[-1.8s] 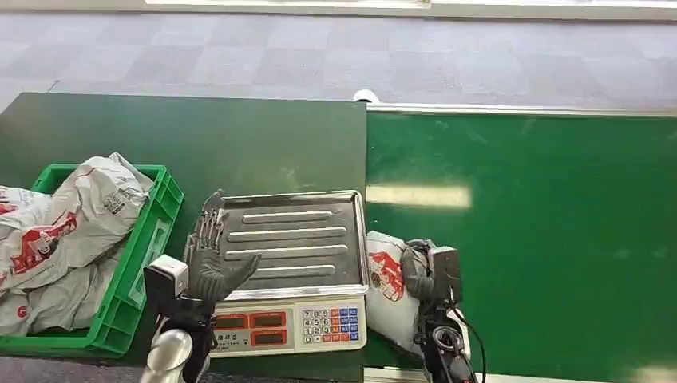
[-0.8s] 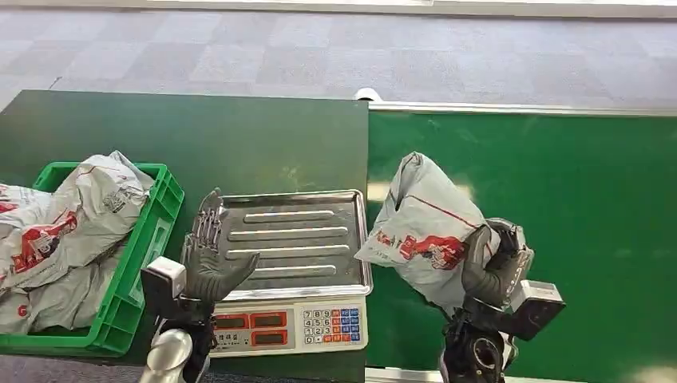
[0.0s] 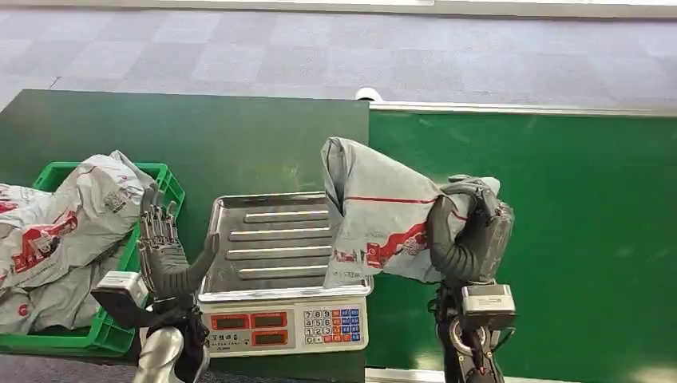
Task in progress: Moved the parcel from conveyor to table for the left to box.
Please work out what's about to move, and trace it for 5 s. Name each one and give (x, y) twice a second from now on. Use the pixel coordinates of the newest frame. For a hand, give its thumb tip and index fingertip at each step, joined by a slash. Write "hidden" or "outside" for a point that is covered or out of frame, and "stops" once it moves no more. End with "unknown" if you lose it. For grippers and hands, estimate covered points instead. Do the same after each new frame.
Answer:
grey parcel bag with red print: (400, 216) (341, 222) (318, 241) (306, 250) stops
left robot hand: (215, 236)/(154, 185) (206, 234)/(145, 188) (208, 235)/(146, 189) (213, 237)/(153, 190) (220, 239)/(161, 190) (221, 239)/(163, 191) (220, 239)/(161, 192) (217, 240)/(159, 194) (222, 239)/(164, 189) (225, 244)/(166, 195) (219, 250)/(161, 194)
right robot hand: (442, 198)/(445, 187) (369, 186)/(367, 175) (324, 213)/(320, 200) (301, 229)/(297, 214) (295, 252)/(295, 201) (295, 262)/(300, 185) (297, 258)/(306, 176) (299, 252)/(316, 163) (348, 231)/(404, 145) (406, 231)/(480, 166) (439, 238)/(518, 186)

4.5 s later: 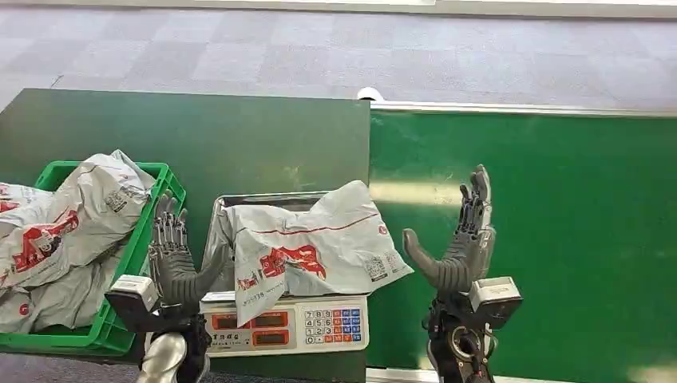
grey parcel bag with red print: (307, 249) (307, 249) (307, 249) (307, 249) (307, 249) (308, 247) (308, 242) (302, 238) (291, 237) (278, 229) (265, 218)
white digital scale: (284, 275) (284, 275) (284, 275) (284, 275) (284, 275) (284, 275) (284, 275) (280, 273) (272, 268) stops
ribbed steel weighing tray: (287, 244) (287, 244) (287, 244) (287, 244) (287, 244) (287, 244) (287, 244) (284, 241) (278, 230) (272, 224) (265, 219)
left robot hand: (225, 244)/(166, 195) (219, 250)/(161, 194) (220, 246)/(133, 178) (266, 285)/(193, 184) (295, 307)/(263, 214) (316, 321)/(316, 237) (301, 310)/(304, 235) (287, 301)/(288, 226) (272, 278)/(271, 238) (261, 272)/(255, 241) (251, 271)/(238, 239)
right robot hand: (406, 231)/(480, 166) (439, 238)/(518, 186) (429, 234)/(501, 183) (423, 236)/(492, 184) (422, 238)/(488, 184) (421, 241)/(485, 186) (420, 249)/(484, 192) (424, 251)/(488, 195) stops

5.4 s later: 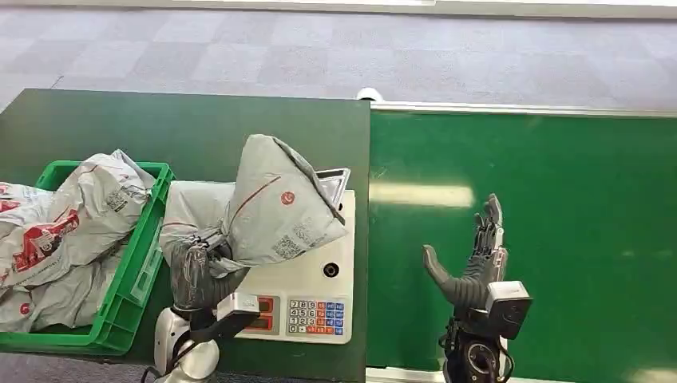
grey parcel bag with red print: (254, 210) (248, 205) (256, 214) (301, 261) (304, 267) (304, 262) (301, 255) (298, 249) (297, 246) (301, 254) (290, 254)
ribbed steel weighing tray: (260, 216) (257, 216) (264, 223) (278, 235) (281, 231) (281, 234) stops
left robot hand: (243, 270)/(225, 237) (237, 268)/(215, 237) (246, 272)/(227, 236) (312, 315)/(311, 281) (317, 322)/(319, 289) (319, 315)/(315, 281) (315, 308)/(311, 266) (308, 302)/(307, 249) (305, 298)/(307, 242) (310, 298)/(322, 265) (300, 289)/(310, 258)
right robot hand: (426, 246)/(493, 195) (422, 243)/(488, 193) (422, 243)/(487, 193) (420, 237)/(483, 183) (423, 240)/(485, 186) (426, 243)/(488, 190) (424, 244)/(486, 191) (421, 245)/(484, 191) (419, 246)/(481, 192) stops

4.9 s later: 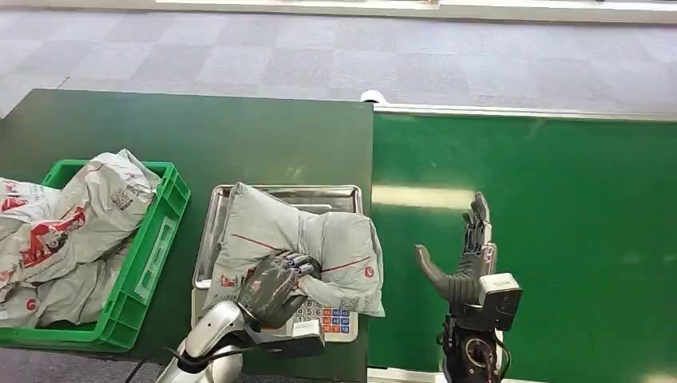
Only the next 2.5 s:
grey parcel bag with red print: (297, 256) (262, 248) (196, 240) (154, 288) (197, 380) hidden
left robot hand: (307, 294)/(318, 267) (271, 267)/(275, 224) (161, 223)/(191, 211) (40, 208)/(58, 192) (2, 207)/(0, 183) (0, 195)/(0, 175)

